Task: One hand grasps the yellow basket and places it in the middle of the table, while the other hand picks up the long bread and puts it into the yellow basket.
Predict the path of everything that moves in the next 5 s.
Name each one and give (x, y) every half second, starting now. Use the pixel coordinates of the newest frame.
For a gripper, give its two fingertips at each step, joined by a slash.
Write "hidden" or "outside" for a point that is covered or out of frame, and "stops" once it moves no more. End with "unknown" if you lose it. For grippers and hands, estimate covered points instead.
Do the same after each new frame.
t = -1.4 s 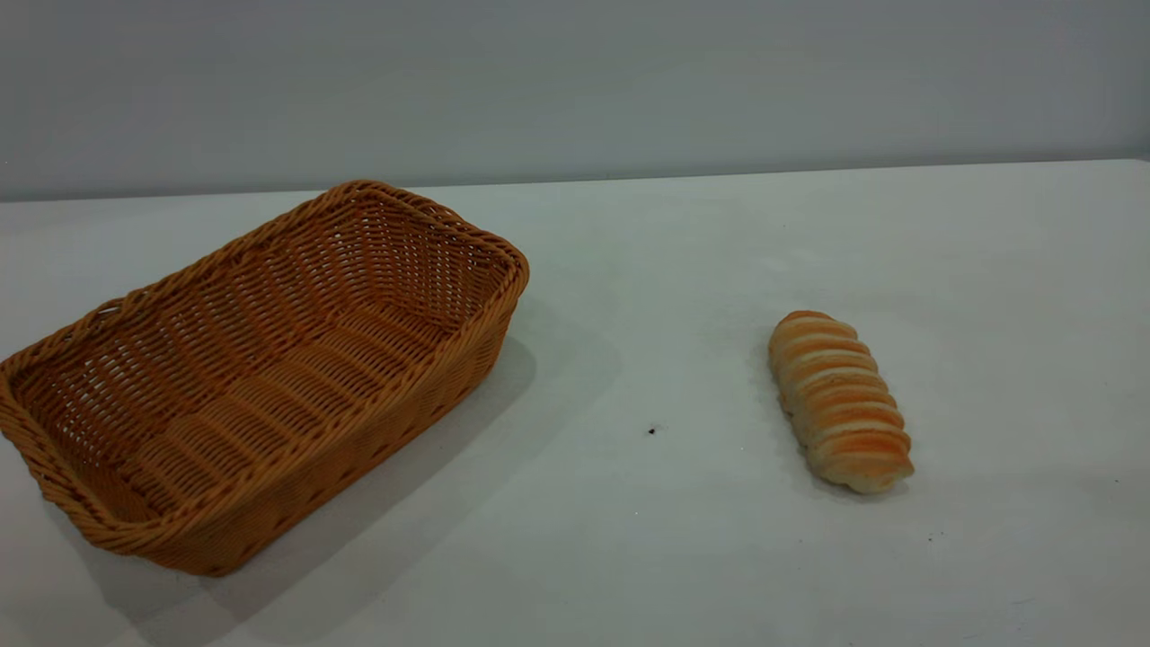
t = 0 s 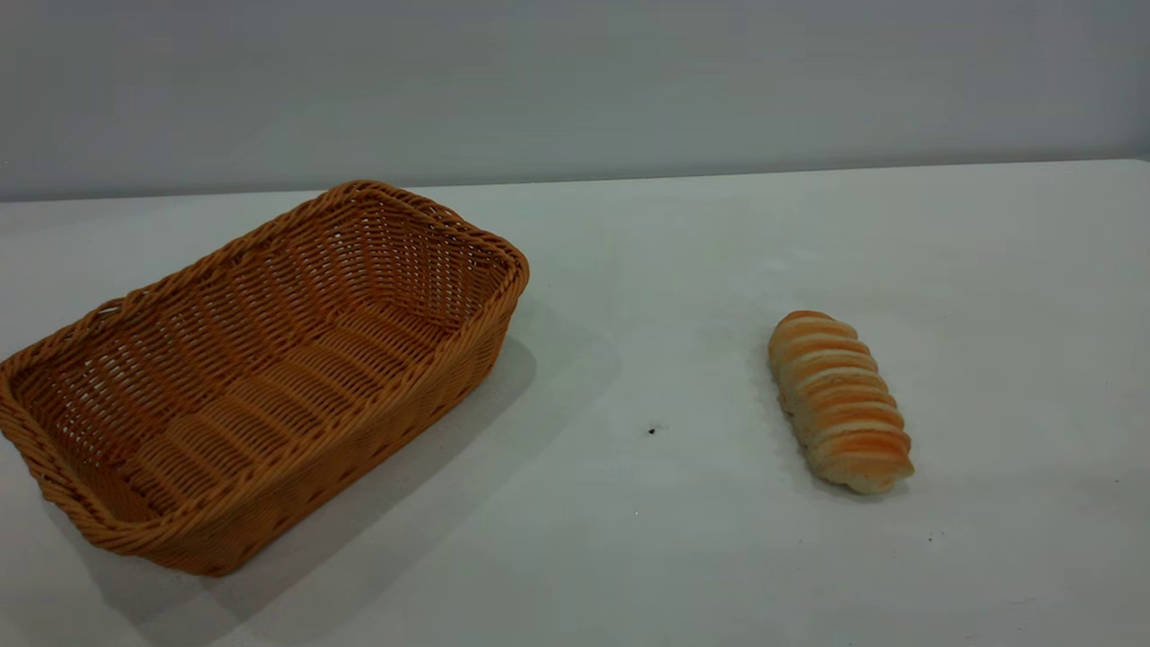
yellow-brown wicker basket: (264, 377) (264, 377) (264, 377) (264, 377) (264, 377) (264, 377) (270, 376) (306, 370) (376, 371) (390, 389) (386, 397)
robot's left gripper: outside outside outside outside outside/(34, 382) outside/(83, 443) (77, 542)/(133, 503) (114, 498)/(130, 488) (188, 426)/(203, 424) (214, 417)/(228, 417) (172, 443)/(229, 444)

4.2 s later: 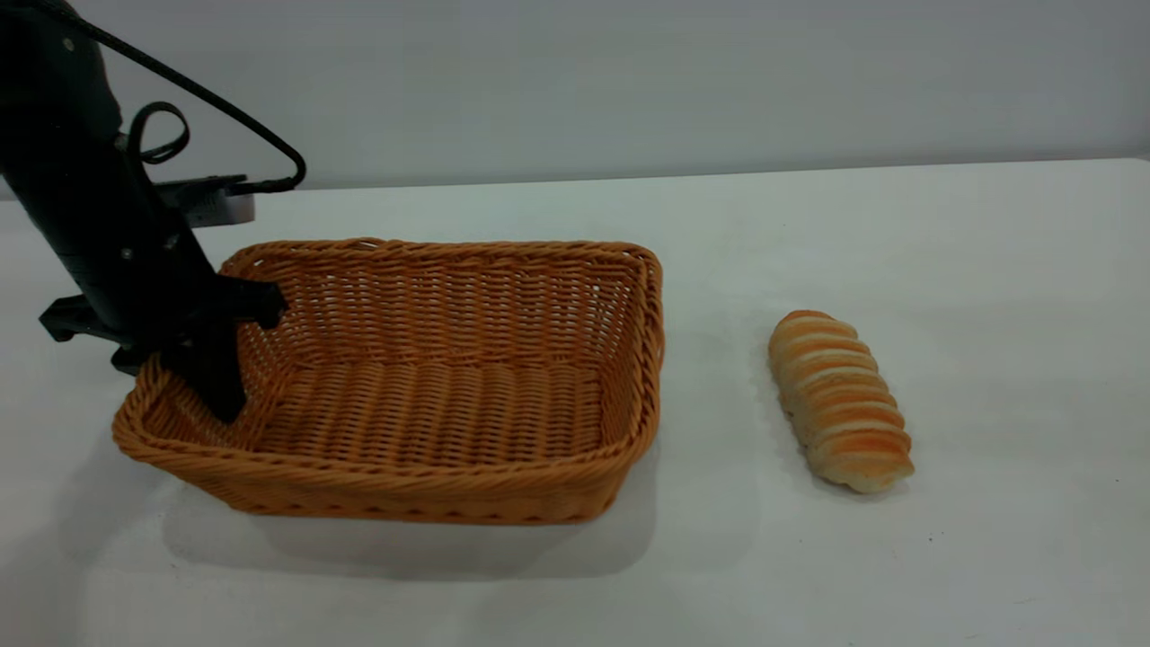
long ridged bread: (841, 401) (841, 401) (841, 401) (841, 401) (841, 401) (841, 401) (841, 401) (842, 394) (643, 239) (491, 337) (455, 439)
robot's left gripper: (214, 411)/(228, 410) (204, 426)/(228, 426) (142, 412)/(209, 416) (47, 233)/(126, 236) outside outside outside outside outside outside outside
robot's right gripper: outside outside outside outside outside (863, 233)/(901, 228) (840, 360)/(875, 348) (854, 386)/(860, 384) (751, 134)/(753, 134) (504, 244)/(525, 234) (715, 179)/(761, 177)

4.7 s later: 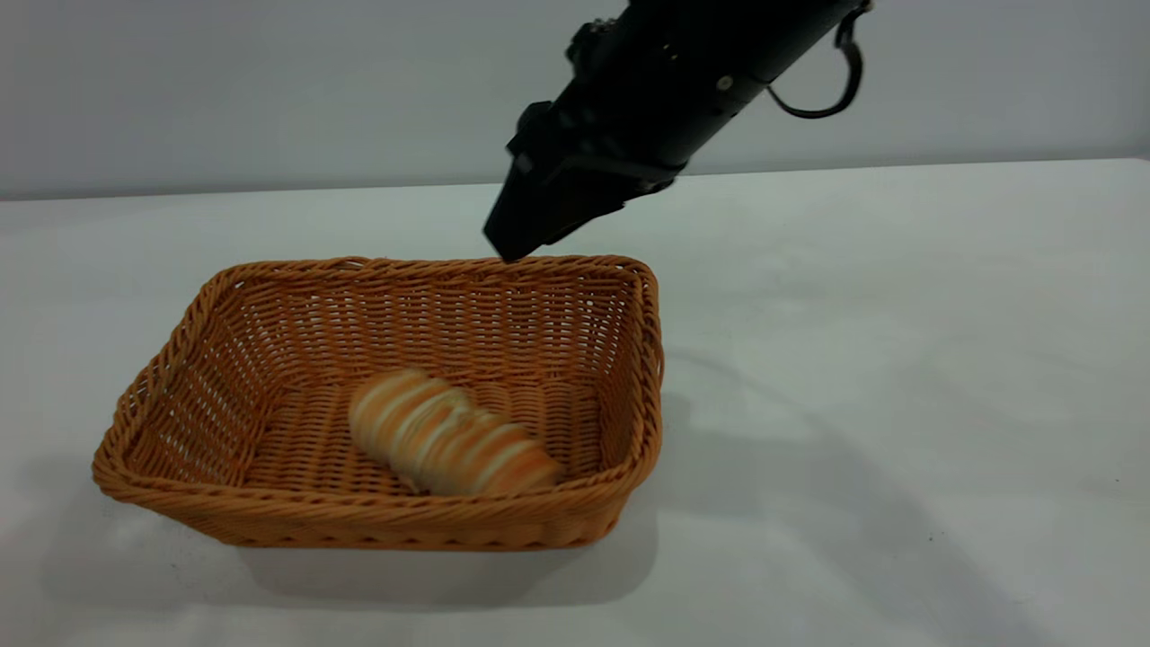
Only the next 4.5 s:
robot's right gripper: (507, 237)/(545, 223) (931, 160)/(984, 150) outside outside outside outside outside outside outside outside

